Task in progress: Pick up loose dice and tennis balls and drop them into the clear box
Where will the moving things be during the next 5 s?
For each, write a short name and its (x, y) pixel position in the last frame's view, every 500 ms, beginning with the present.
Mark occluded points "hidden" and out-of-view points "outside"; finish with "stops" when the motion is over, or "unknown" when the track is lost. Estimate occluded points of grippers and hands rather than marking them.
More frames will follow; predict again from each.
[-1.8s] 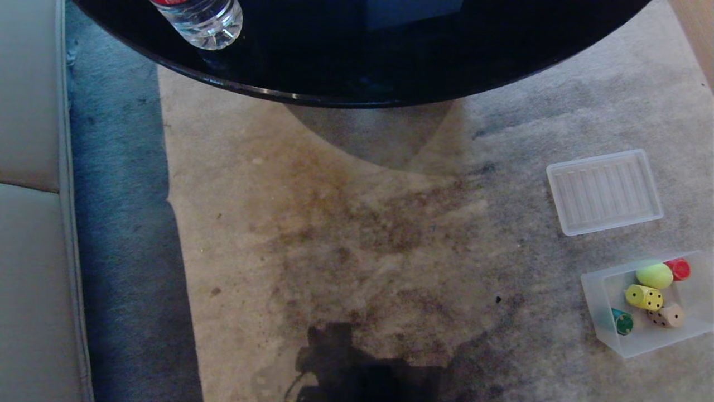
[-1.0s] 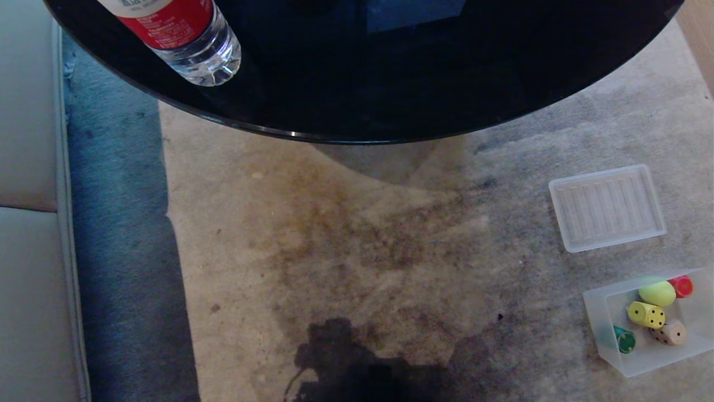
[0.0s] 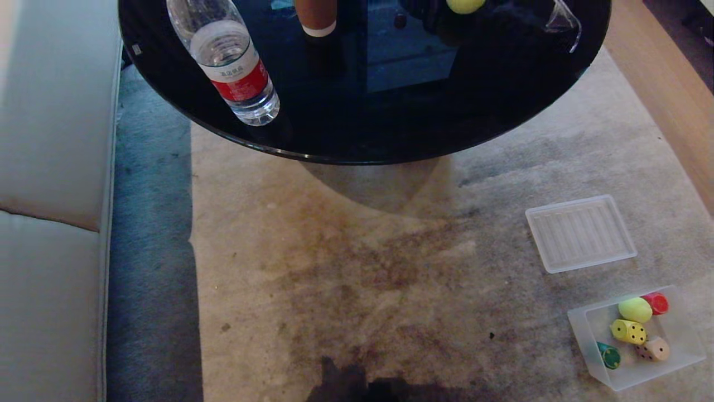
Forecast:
yellow tennis ball: (465, 0) (451, 35) (437, 70) (428, 100) (421, 126) (416, 148) (413, 162) (415, 169) (421, 188) (428, 207) (435, 230)

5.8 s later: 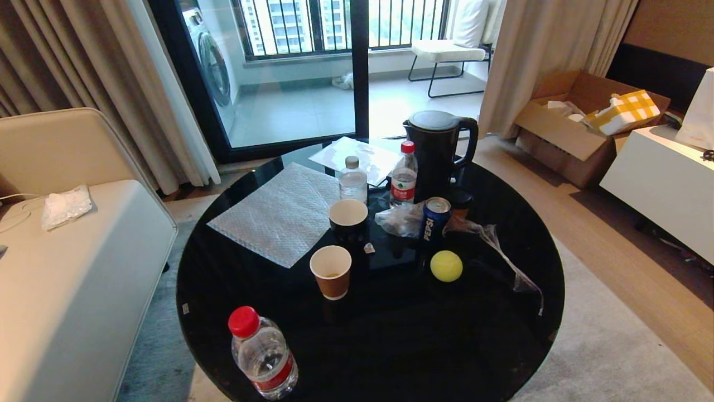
yellow tennis ball: (446, 266) (449, 262) (453, 257) (460, 252) (460, 252) (460, 252) (460, 252) (460, 252) (461, 251) (463, 249) (465, 246)
robot's right gripper: outside outside outside outside outside (633, 251) (512, 246) (486, 249) (482, 252) (470, 250) (463, 244)

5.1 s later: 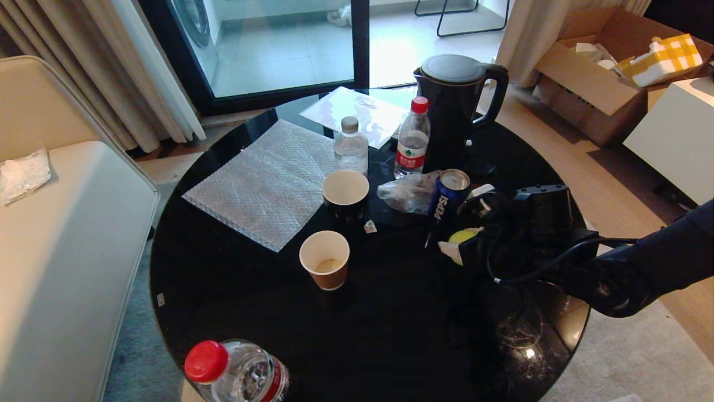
yellow tennis ball: (465, 246) (472, 249) (494, 255) (565, 285) hidden hidden hidden hidden hidden hidden hidden
robot's right gripper: (463, 245) (469, 251) (482, 249) (554, 271) (697, 350) outside outside outside outside outside outside

